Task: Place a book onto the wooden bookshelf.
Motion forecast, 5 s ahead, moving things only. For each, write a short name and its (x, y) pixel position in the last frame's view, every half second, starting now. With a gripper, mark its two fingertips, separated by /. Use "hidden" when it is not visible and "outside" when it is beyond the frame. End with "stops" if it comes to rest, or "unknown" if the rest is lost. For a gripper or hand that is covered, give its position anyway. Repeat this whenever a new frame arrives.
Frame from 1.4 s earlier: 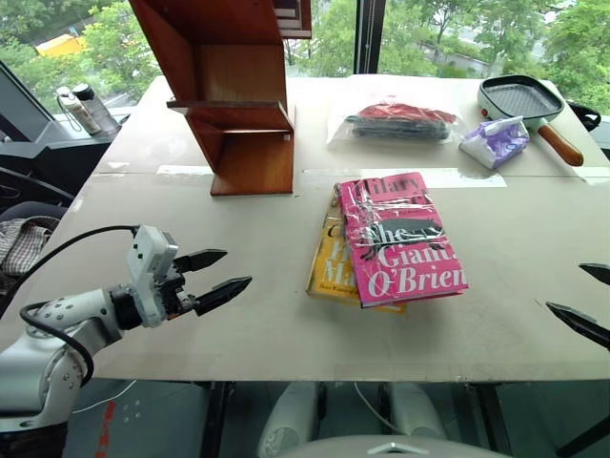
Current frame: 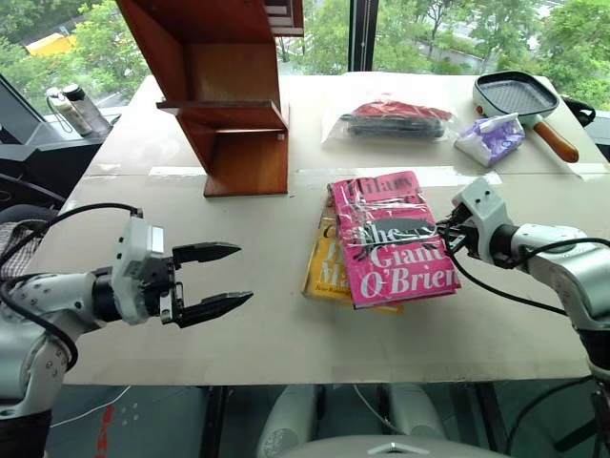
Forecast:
pink hardcover book: (390, 238) (365, 237) (350, 236) (339, 235) (350, 235) (362, 177) (347, 68) (241, 70) (227, 95) (227, 85) (234, 87)
left gripper: (241, 248)/(254, 293) (256, 242)/(263, 280) (276, 231)/(277, 262) (302, 222)/(298, 248) (320, 227)/(317, 241) (324, 178)/(322, 190) (318, 58)/(317, 76) (238, 56)/(238, 78) (227, 67)/(233, 99) (221, 43)/(250, 115) (268, 189)/(297, 225)
right gripper: (417, 232)/(417, 240) (422, 229)/(418, 254) (445, 229)/(438, 272) (467, 227)/(455, 287) (480, 233)/(462, 294) (502, 213)/(477, 267) (536, 153)/(502, 202) (545, 103)/(509, 155) (533, 115)/(500, 167) (536, 131)/(505, 180) (516, 171)/(488, 214)

